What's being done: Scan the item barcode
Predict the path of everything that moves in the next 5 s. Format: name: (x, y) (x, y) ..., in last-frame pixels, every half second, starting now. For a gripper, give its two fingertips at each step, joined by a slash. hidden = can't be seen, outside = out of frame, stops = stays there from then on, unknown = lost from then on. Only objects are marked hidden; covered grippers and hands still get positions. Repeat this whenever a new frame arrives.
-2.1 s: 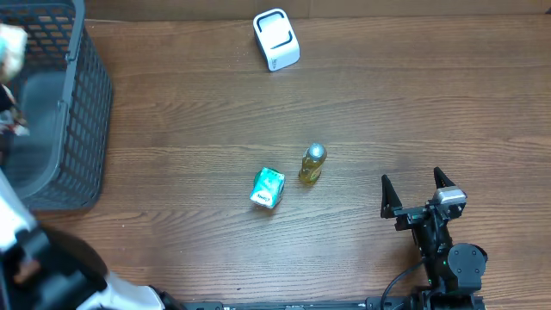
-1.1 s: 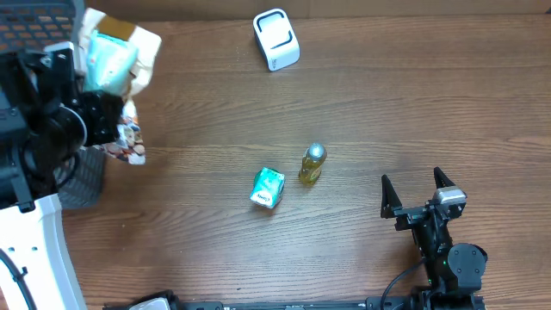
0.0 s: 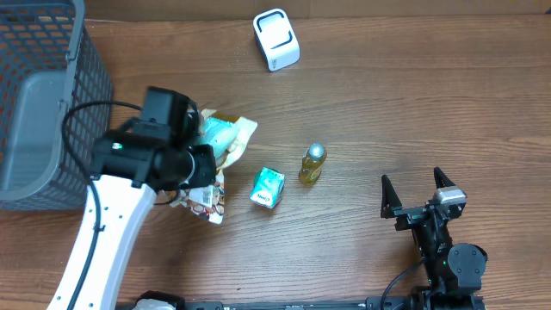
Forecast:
tan and clear snack bag: (211, 165) (215, 195) (217, 198) (209, 198) (201, 200) stops
flat light teal packet: (215, 144) (224, 173) (224, 177) hidden hidden (210, 184) stops
robot's left gripper: (205, 172)/(209, 172) (209, 200)/(213, 199) (208, 205)/(216, 203) (202, 205)/(217, 202) (187, 207)/(228, 201) (192, 139)/(237, 136) (191, 139)/(237, 136) (175, 135)/(218, 131) (241, 158)/(258, 160) (248, 182)/(264, 184) (250, 187)/(266, 189)

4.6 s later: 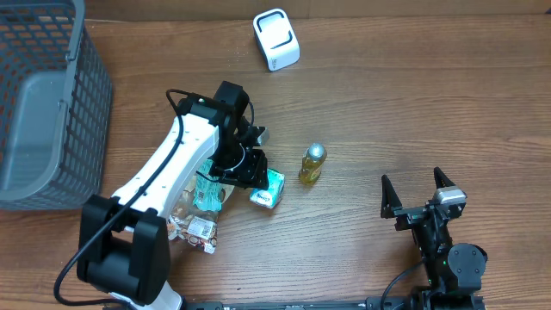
small teal tissue pack: (268, 188) (268, 188) (267, 189) (268, 189) (268, 189) (271, 166) hidden hidden hidden hidden hidden
jar with green lid: hidden hidden hidden hidden hidden (268, 187) (268, 187) (268, 187) (268, 187) (272, 189) (280, 194)
robot's left gripper: (249, 185)/(266, 187) (250, 187)/(266, 189) (250, 190)/(264, 192) (258, 192)/(261, 193) (262, 193)/(262, 193) (266, 172)/(266, 172) (220, 136)/(220, 136) (228, 145)/(228, 145) (237, 160)/(237, 160) (248, 171)/(248, 172) (262, 173)/(262, 173)

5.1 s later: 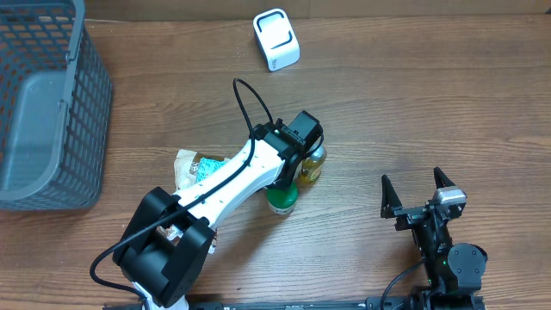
small teal tissue pack: hidden (269, 182) (270, 186) hidden hidden hidden (244, 171) (249, 173) (254, 175) (258, 177) (263, 180)
jar with green lid: (282, 195) (287, 198) (300, 207) stops
robot's left gripper: (263, 175)/(263, 175) (267, 184)/(267, 184) (261, 185)/(262, 185) (246, 167)/(246, 167) (238, 173)/(248, 177) (237, 161)/(254, 167) (220, 151)/(241, 153) (234, 162)/(246, 162) (258, 167)/(268, 167) (247, 168)/(264, 170) (253, 174)/(267, 178)

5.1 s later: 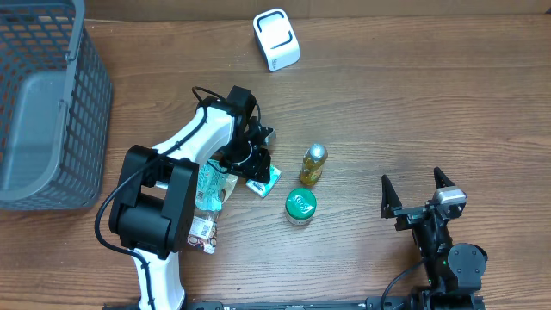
small teal tissue pack: (263, 180) (255, 171) hidden hidden hidden hidden (232, 178) stops
robot's left gripper: (254, 177)/(267, 180) (249, 168)/(250, 169) (232, 168)/(233, 168) (224, 178)/(226, 179) (217, 178)/(234, 182) (219, 169)/(242, 173) (204, 118)/(233, 115) (139, 112)/(183, 97) stops
robot's right gripper: (388, 177)/(434, 170) (388, 177)/(434, 170) (388, 177)/(434, 170) (388, 177)/(434, 170) (388, 177)/(434, 170) (388, 177)/(434, 170) (388, 177)/(434, 170) (388, 177)/(434, 170) (388, 177)/(434, 170) (388, 177)/(434, 170) (400, 173)/(448, 171)

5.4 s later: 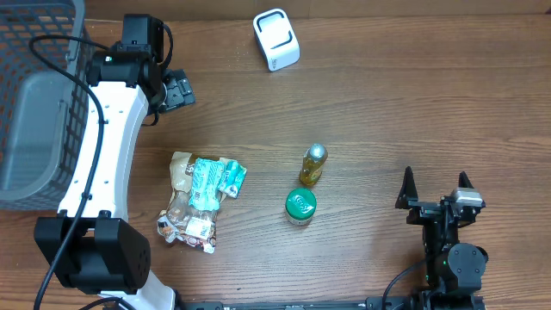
robot's right gripper: (411, 170)/(459, 174) (393, 175)/(439, 171) (393, 174)/(434, 173) (416, 164)/(459, 162) (420, 109)/(464, 116) (402, 94)/(444, 116) (397, 99)/(438, 121) (396, 103)/(438, 126) (375, 110)/(419, 127) (349, 117)/(396, 130) (329, 118)/(376, 132)

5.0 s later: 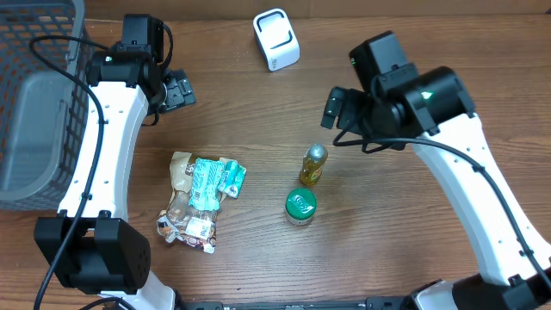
yellow bottle with silver cap: (313, 164) (313, 164) (313, 164) (313, 164) (313, 164) (313, 164) (312, 164) (313, 164) (314, 158) (315, 149) (315, 139)
robot's right gripper: (329, 118)/(376, 132) (311, 129)/(353, 148) (306, 142)/(341, 167) (301, 150)/(329, 171) (298, 150)/(328, 169) (305, 149)/(327, 162) (307, 151)/(326, 162) (311, 154)/(324, 161) (314, 132)/(326, 137) (327, 124)/(332, 126) (326, 127)/(330, 127)

